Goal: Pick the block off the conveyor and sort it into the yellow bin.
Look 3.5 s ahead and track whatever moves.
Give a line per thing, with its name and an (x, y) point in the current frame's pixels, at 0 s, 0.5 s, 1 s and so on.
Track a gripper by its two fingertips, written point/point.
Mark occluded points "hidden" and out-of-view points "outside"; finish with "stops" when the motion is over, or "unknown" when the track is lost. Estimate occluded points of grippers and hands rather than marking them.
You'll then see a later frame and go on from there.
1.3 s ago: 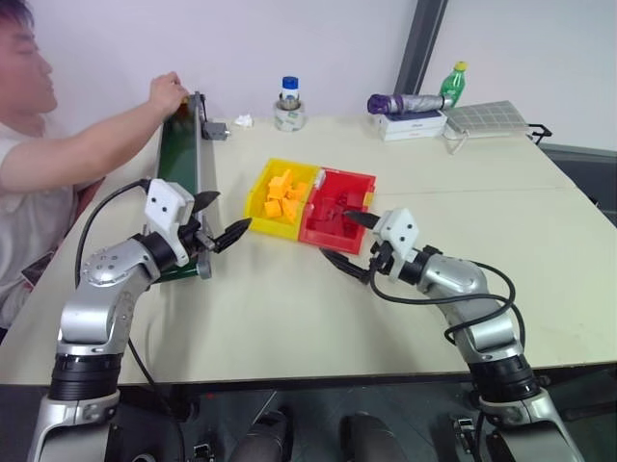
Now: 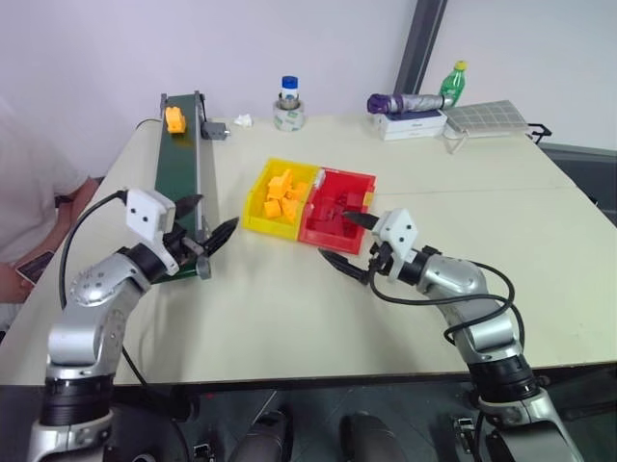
yellow-orange toy block: (175, 120) (177, 131) (177, 144) (175, 159) (173, 174) (169, 190) (217, 174) (277, 154)
left gripper: (202, 195)/(239, 218) (161, 216)/(206, 228) (148, 226)/(197, 233) (139, 220)/(187, 221) (128, 196)/(176, 194) (143, 187)/(178, 186) (206, 168)/(234, 167) (267, 148)/(293, 146)

